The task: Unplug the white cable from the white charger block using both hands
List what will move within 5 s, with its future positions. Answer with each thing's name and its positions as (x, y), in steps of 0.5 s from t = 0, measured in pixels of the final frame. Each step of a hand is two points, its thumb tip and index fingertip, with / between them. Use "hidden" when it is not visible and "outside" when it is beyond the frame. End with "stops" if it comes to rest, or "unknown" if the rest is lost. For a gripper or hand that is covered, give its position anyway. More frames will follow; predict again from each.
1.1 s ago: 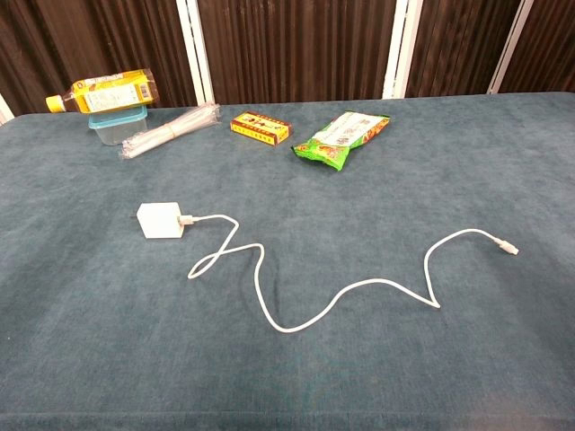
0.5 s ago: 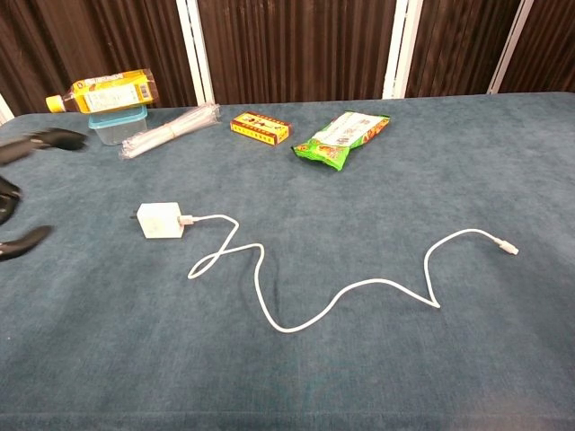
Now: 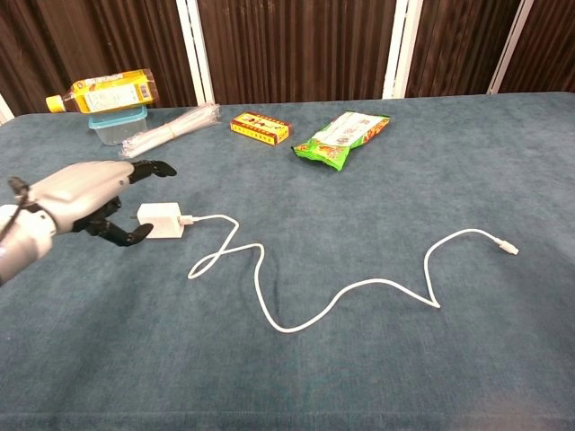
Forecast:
white charger block: (161, 220) (161, 220) (164, 216) (171, 214) (175, 216) (179, 218) (183, 221) (186, 221) (182, 220) stops
left robot hand: (152, 226)/(175, 173) (164, 230)/(175, 206) (170, 224)/(174, 200) (177, 222)/(184, 195) (182, 225)/(191, 195) (186, 228)/(196, 198) (191, 232)/(201, 201) (194, 233)/(205, 201) (191, 232)/(201, 199) (190, 230)/(201, 197) (190, 228)/(201, 194)
right robot hand: outside outside outside outside (300, 229)/(289, 171) (234, 221)/(236, 190) (220, 226)/(227, 203) (214, 228)/(223, 211) (211, 228)/(220, 212) (211, 226)/(220, 211) (215, 221)/(224, 207)

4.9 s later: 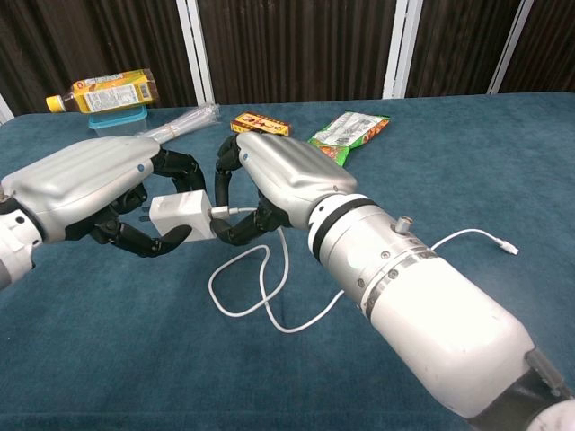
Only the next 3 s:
white charger block: (182, 215) (181, 214) (165, 200) (166, 243) (172, 249) stops
white USB cable: (341, 273) (341, 272) (347, 271) (354, 278) stops
left robot hand: (190, 228)/(201, 195) (188, 225)/(199, 192) (172, 211)/(181, 181) (171, 251)/(179, 226) (176, 252)/(185, 225) (164, 231)/(181, 190) outside
right robot hand: (212, 223)/(222, 208) (226, 213)/(234, 201) (280, 215)/(287, 202) (327, 240)/(332, 228) (335, 244)/(333, 219) (350, 237)/(327, 157) outside

